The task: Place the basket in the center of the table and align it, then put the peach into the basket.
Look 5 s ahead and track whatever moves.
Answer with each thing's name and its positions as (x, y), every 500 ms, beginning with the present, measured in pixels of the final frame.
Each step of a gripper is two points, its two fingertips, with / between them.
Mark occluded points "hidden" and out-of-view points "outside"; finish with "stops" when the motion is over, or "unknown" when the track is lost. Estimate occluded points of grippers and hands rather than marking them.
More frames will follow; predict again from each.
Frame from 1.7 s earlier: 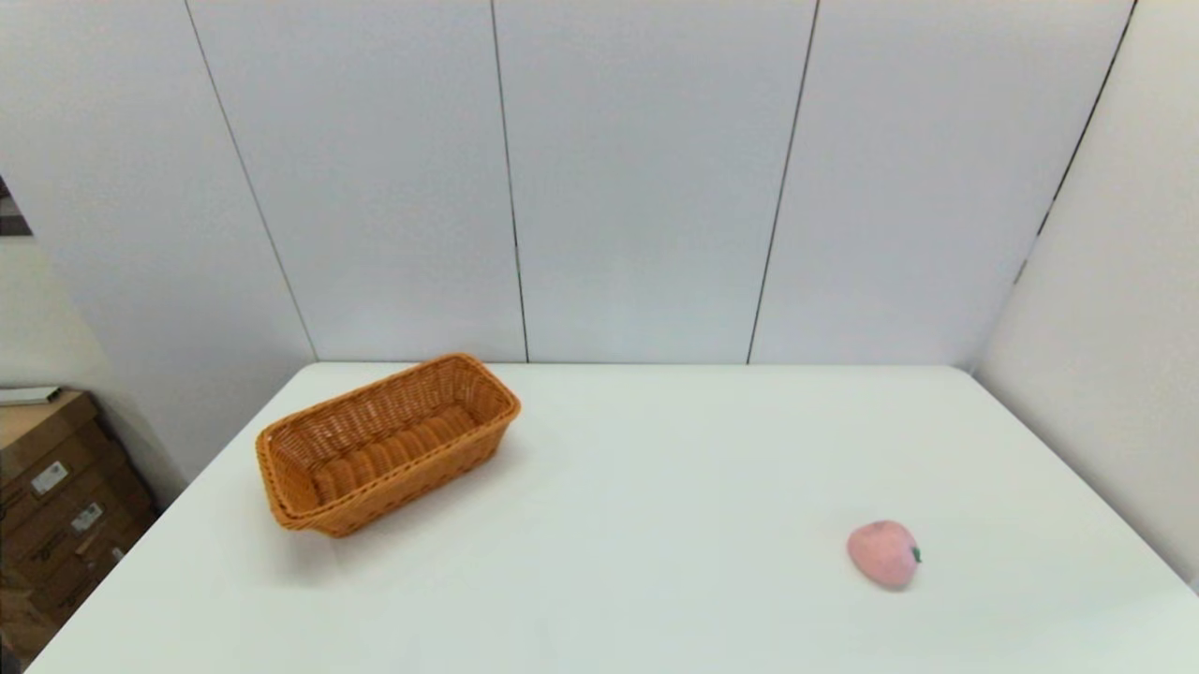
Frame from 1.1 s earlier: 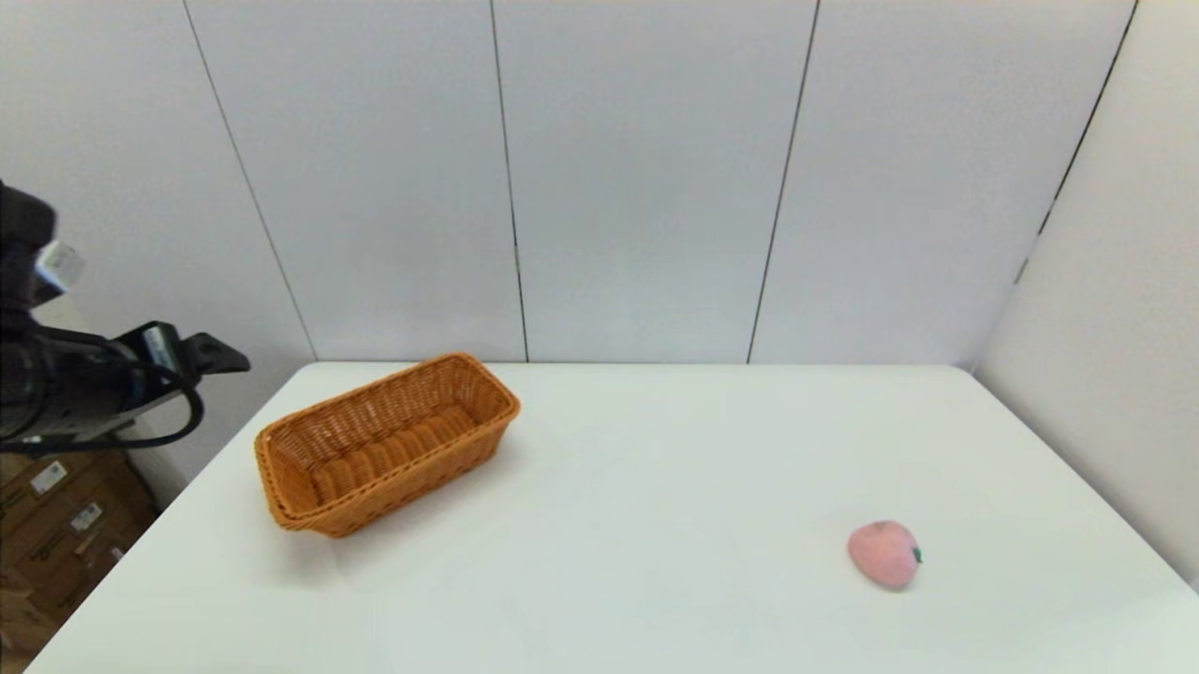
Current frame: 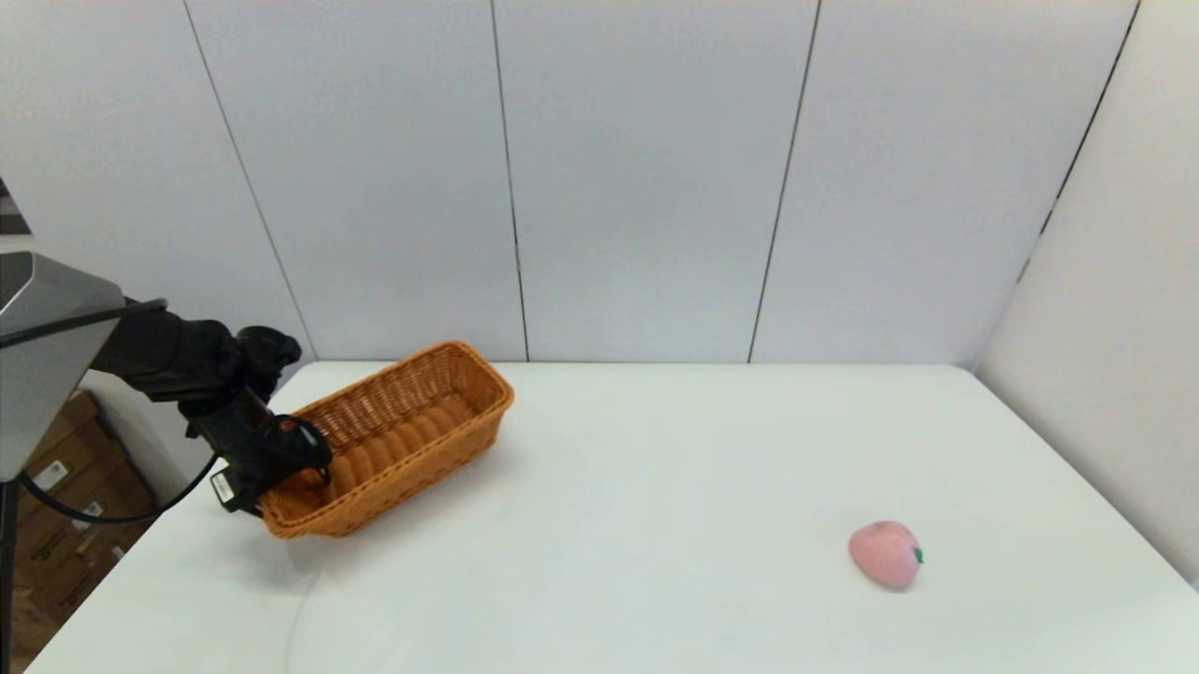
brown wicker basket: (386, 442) (402, 449) (425, 454) (511, 450) (620, 487) (669, 534) stops
robot's left gripper: (281, 520)/(329, 488) (304, 504)/(322, 491) (327, 484)/(345, 469) (406, 474)/(425, 461) (516, 491)/(535, 481) (537, 533)/(570, 519) (508, 505)/(568, 478) (344, 424)/(423, 386) (116, 513)/(239, 463) outside outside

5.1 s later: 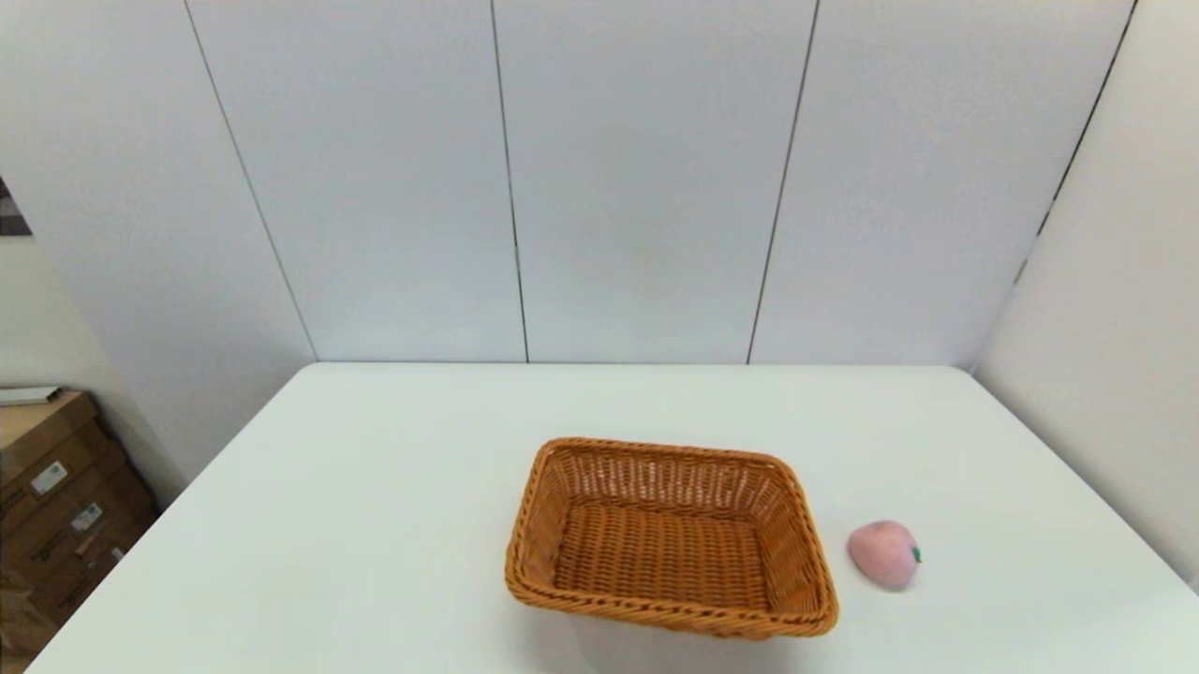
pink peach: (884, 554) (884, 554) (884, 554) (884, 554) (884, 554) (890, 547) (897, 538) (884, 515) (812, 480) (725, 538) (718, 528)
robot's right gripper: outside outside (1160, 621)/(1111, 516) (924, 547)/(1026, 541) (841, 524)/(925, 522) (857, 532)/(906, 534) (893, 529)/(897, 530) (887, 477)/(891, 477) (806, 445)/(810, 445) (716, 470)/(741, 465) (726, 460)/(785, 454)

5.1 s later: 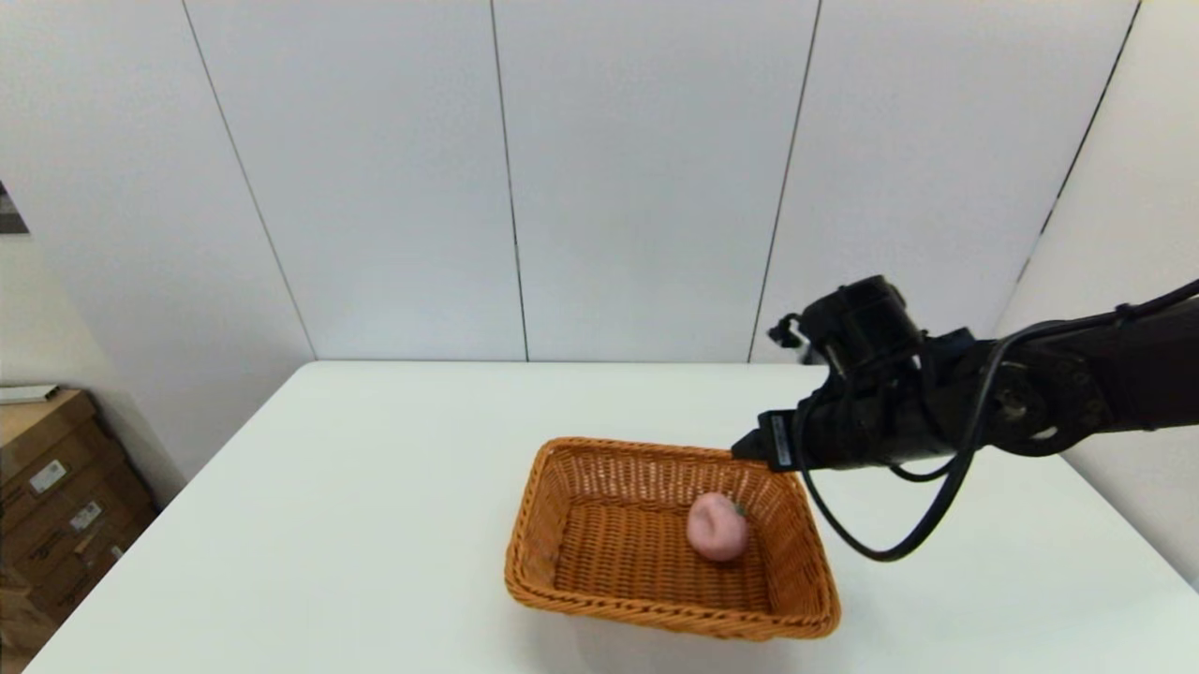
robot's right gripper: (740, 453)/(803, 449) (905, 435)/(983, 445) (999, 463)/(1081, 474) (1102, 531)/(1188, 525) outside outside outside outside outside outside outside

